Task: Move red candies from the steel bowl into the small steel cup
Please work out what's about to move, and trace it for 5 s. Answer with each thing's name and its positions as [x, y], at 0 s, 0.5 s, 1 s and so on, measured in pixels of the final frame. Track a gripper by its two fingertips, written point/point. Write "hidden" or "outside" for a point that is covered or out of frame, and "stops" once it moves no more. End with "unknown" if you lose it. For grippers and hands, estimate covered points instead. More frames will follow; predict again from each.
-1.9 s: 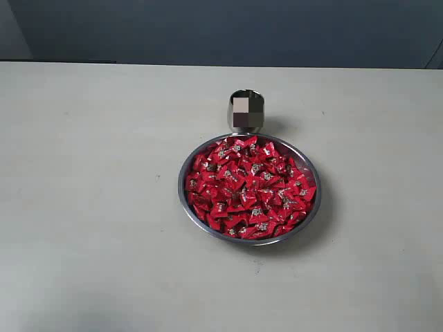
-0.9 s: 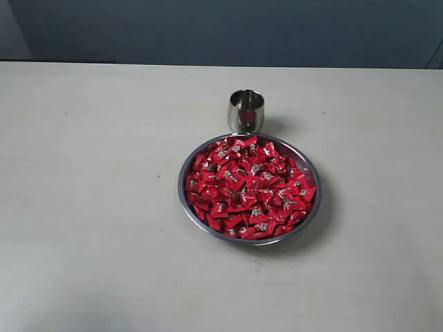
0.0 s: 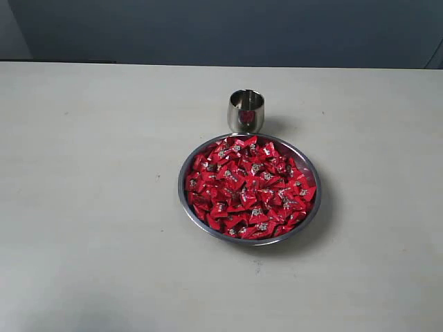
red wrapped candy: [264, 196] [264, 196] [264, 196] [264, 196] [264, 196] hidden hidden hidden hidden hidden [247, 62]
robot's right gripper: outside outside outside [313, 151]/[313, 151] [262, 175]/[262, 175] [258, 190]/[272, 174] [264, 206]/[280, 190] [266, 202]/[274, 194] [268, 186]/[276, 178] [269, 83]/[279, 76] [237, 60]/[246, 56]

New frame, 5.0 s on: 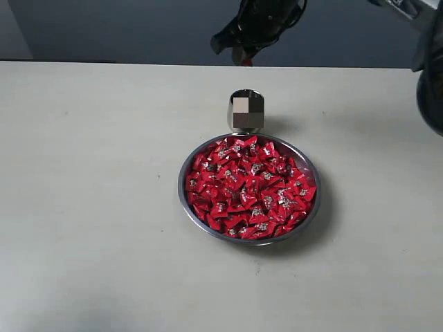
red wrapped candy: [247, 62] [247, 83] [250, 82] [248, 101] [248, 106] [248, 106] [248, 106] [248, 106] [248, 106] [248, 106] hidden
robot's right gripper: [237, 60]/[246, 56] [236, 81]/[245, 77] [241, 82]/[249, 78] [238, 85]/[250, 79] [243, 84]/[243, 84] [243, 56]/[243, 56] [257, 55]/[257, 55] [276, 143]/[276, 143] [248, 166]/[248, 166] [273, 148]/[273, 148] [274, 149]/[274, 149]

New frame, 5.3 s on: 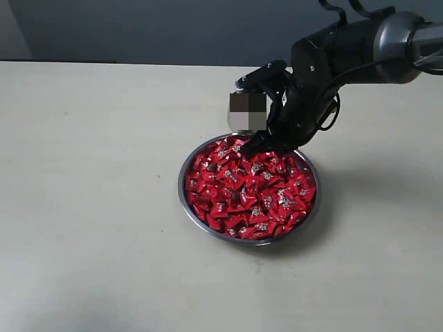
red wrapped candy: [280, 167] [280, 167] [280, 167] [279, 168] [277, 159] [273, 107] [265, 54] [251, 83] [243, 101] hidden hidden
robot's right gripper: [279, 152]/[279, 152] [269, 157]/[282, 149] [274, 159]/[287, 151] [273, 167]/[286, 159] [276, 169]/[285, 164] [264, 101]/[274, 96] [251, 44]/[261, 41] [246, 82]/[255, 79] [238, 89]/[249, 86] [240, 90]/[247, 88] [243, 46]/[243, 46]

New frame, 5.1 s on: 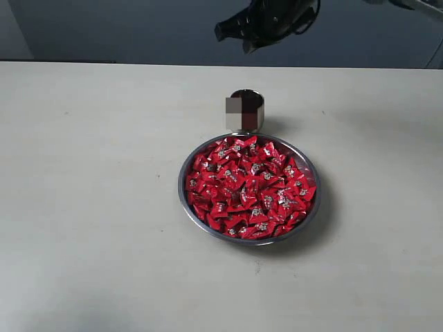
red wrapped candy: [229, 194] [229, 194] [229, 194] hidden hidden hidden hidden hidden [221, 151] [239, 112] [256, 74]
robot's right gripper: [248, 51]/[248, 51] [284, 93]/[285, 93] [240, 167]/[240, 167] [222, 185]/[224, 183] [215, 199]/[231, 185] [212, 196]/[228, 183] [221, 197]/[233, 185] [228, 193]/[229, 191] [222, 140]/[222, 140] [284, 88]/[284, 87] [262, 53]/[262, 53]

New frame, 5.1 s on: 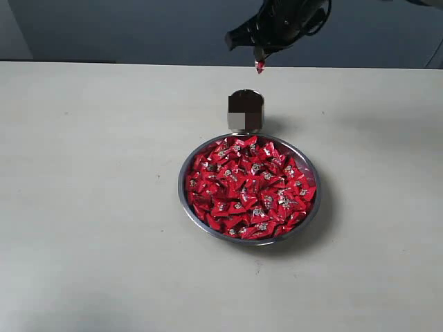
red wrapped candy: [260, 66] [248, 94] [244, 100] [243, 98] [242, 98] hidden hidden hidden hidden hidden hidden
robot's right gripper: [258, 58]/[258, 58] [247, 85]/[248, 85] [242, 85]/[250, 83] [246, 87]/[249, 86] [272, 66]/[272, 66] [248, 141]/[248, 141] [237, 163]/[237, 163] [227, 173]/[227, 172] [219, 175]/[233, 160] [219, 178]/[233, 163] [225, 184]/[232, 176]

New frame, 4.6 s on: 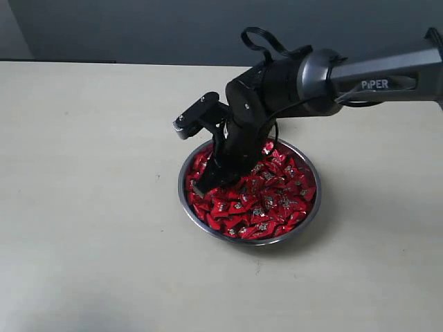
red wrapped candy: hidden hidden hidden hidden hidden [248, 89] [247, 100] [248, 107] hidden hidden hidden
robot's right gripper: [221, 183]/[234, 169] [226, 183]/[233, 175] [224, 170]/[232, 162] [274, 71]/[285, 69] [245, 65]/[255, 63] [238, 87]/[247, 84] [237, 96]/[254, 91] [246, 102]/[247, 102] [251, 91]/[251, 91] [241, 166]/[241, 166] [245, 183]/[247, 182]

